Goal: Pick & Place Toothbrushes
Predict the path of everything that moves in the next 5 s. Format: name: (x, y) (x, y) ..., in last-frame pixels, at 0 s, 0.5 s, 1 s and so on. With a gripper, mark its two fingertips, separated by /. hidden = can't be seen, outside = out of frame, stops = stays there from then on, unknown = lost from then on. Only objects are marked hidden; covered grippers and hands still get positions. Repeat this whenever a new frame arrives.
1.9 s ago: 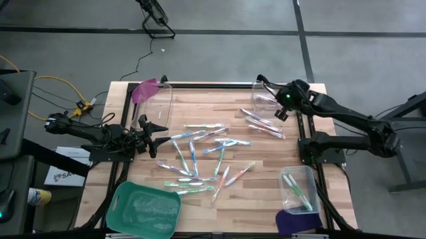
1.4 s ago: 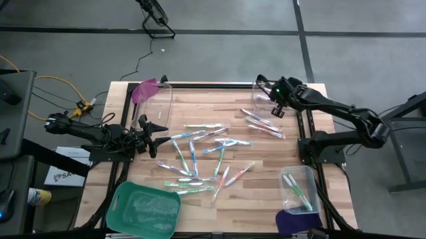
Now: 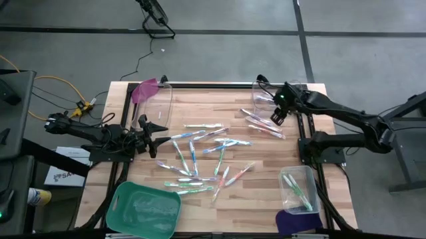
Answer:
pink wrapped toothbrush: (267, 131) (267, 131) (267, 131) (267, 131) (267, 131) (267, 131) (266, 132) (264, 134) (262, 135) (248, 131) (238, 127)
robot's right gripper: (276, 110)/(280, 105) (272, 122)/(275, 116) (268, 131)/(271, 126) (263, 135)/(267, 130) (261, 133)/(264, 127) (256, 133)/(258, 126) (255, 133)/(257, 127) (254, 136)/(255, 132) (253, 135)/(253, 134) (238, 125)/(238, 125) (227, 121)/(227, 121)

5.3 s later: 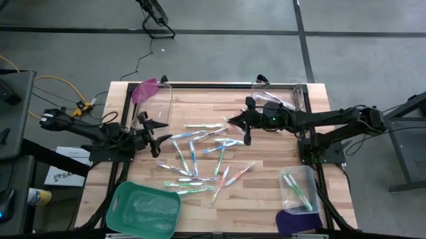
pink wrapped toothbrush: (234, 125) (231, 130) (228, 141) (225, 141) (221, 141) (216, 139) (203, 128) (190, 116) (168, 105) hidden hidden
robot's left gripper: (170, 126)/(173, 135) (195, 129)/(196, 138) (208, 132)/(209, 143) (219, 136)/(217, 146) (226, 142)/(224, 150) (225, 142)/(225, 144) (222, 137)/(221, 138) (196, 112)/(197, 114) (168, 102)/(169, 103) (156, 103)/(158, 105) (155, 102)/(157, 104)
robot's right gripper: (227, 121)/(227, 121) (227, 130)/(227, 130) (225, 143)/(225, 143) (220, 146)/(220, 146) (220, 145)/(220, 145) (219, 139)/(219, 139) (222, 143)/(223, 130) (227, 132)/(232, 117) stops

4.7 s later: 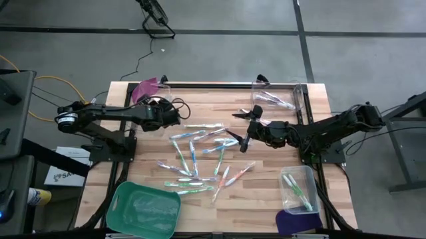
robot's left gripper: (156, 102)/(158, 105) (154, 102)/(156, 105) (150, 100)/(157, 106) (154, 98)/(161, 105) (177, 103)/(181, 112) (182, 107)/(185, 116) stops
robot's right gripper: (227, 130)/(232, 115) (227, 130)/(232, 115) (227, 129)/(233, 115) (235, 112)/(246, 102) (242, 122)/(250, 112) (259, 125)/(269, 117) (262, 131)/(272, 123) (260, 131)/(268, 124) (260, 130)/(267, 124) (260, 131)/(266, 125) (261, 131)/(263, 129)

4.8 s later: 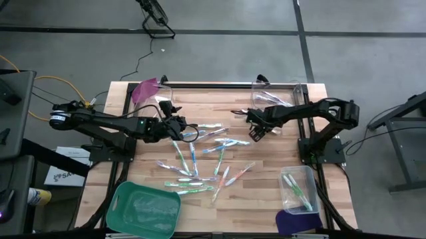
pink wrapped toothbrush: (264, 125) (262, 129) (260, 132) (248, 135) (234, 133) (226, 134) (225, 135) (225, 135) (222, 135) (210, 129) (198, 123)
robot's left gripper: (181, 107)/(184, 116) (181, 107)/(184, 116) (181, 107)/(184, 116) (182, 107)/(185, 116) (199, 116)/(200, 127) (211, 126)/(210, 138) (219, 128)/(218, 140) (221, 133)/(219, 143) (221, 137)/(220, 139) (220, 138)/(220, 138) (214, 125)/(214, 125)
robot's right gripper: (260, 131)/(264, 127) (261, 132)/(261, 131) (259, 136)/(259, 135) (246, 136)/(246, 135) (230, 132)/(230, 132) (225, 136)/(225, 136) (225, 139)/(225, 138) (225, 139)/(225, 138) (222, 140)/(222, 139) (222, 140)/(222, 137) (222, 146)/(223, 133)

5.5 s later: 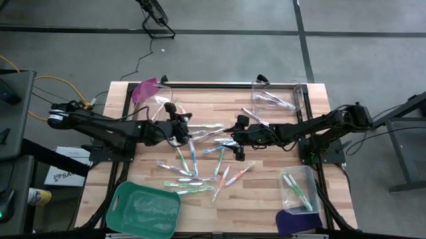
pink wrapped toothbrush: (186, 118) (173, 112) (158, 107) (154, 108) (152, 109) (150, 109) hidden hidden hidden hidden (146, 112)
robot's left gripper: (191, 113)/(191, 113) (180, 111)/(180, 111) (165, 103)/(166, 103) (158, 103)/(159, 104) (154, 100)/(159, 103) (147, 94)/(153, 97) (145, 93)/(151, 95) (149, 90)/(155, 93) (150, 85)/(155, 88) (167, 89)/(172, 94) (186, 104)/(188, 110)
robot's right gripper: (222, 145)/(224, 132) (223, 145)/(224, 133) (223, 144)/(224, 131) (223, 143)/(225, 131) (223, 143)/(225, 131) (223, 143)/(225, 131) (223, 143)/(225, 131) (223, 143)/(225, 130) (223, 143)/(225, 131) (239, 136)/(243, 125) (246, 140)/(250, 129)

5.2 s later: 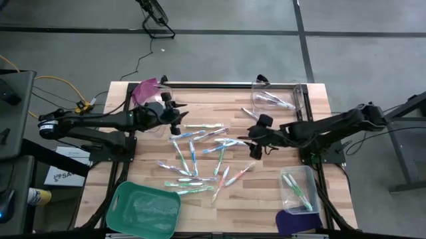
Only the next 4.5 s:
green wrapped toothbrush: (204, 125) (204, 125) (204, 125) (204, 125) (204, 125) (204, 125) (204, 125) (208, 124) (212, 123) (217, 121)
robot's left gripper: (187, 104)/(188, 111) (193, 111)/(193, 118) (194, 118)/(193, 124) (197, 119)/(196, 125) (195, 121)/(194, 127) (194, 124)/(193, 130) (193, 125)/(192, 130) (195, 121)/(195, 122) (198, 116)/(198, 117) (206, 119)/(206, 120)
robot's right gripper: (244, 142)/(247, 130) (242, 139)/(246, 128) (242, 140)/(246, 129) (242, 140)/(246, 129) (242, 140)/(246, 129) (242, 140)/(246, 129) (242, 140)/(246, 129) (242, 140)/(246, 129) (239, 140)/(242, 128) (237, 136)/(240, 125)

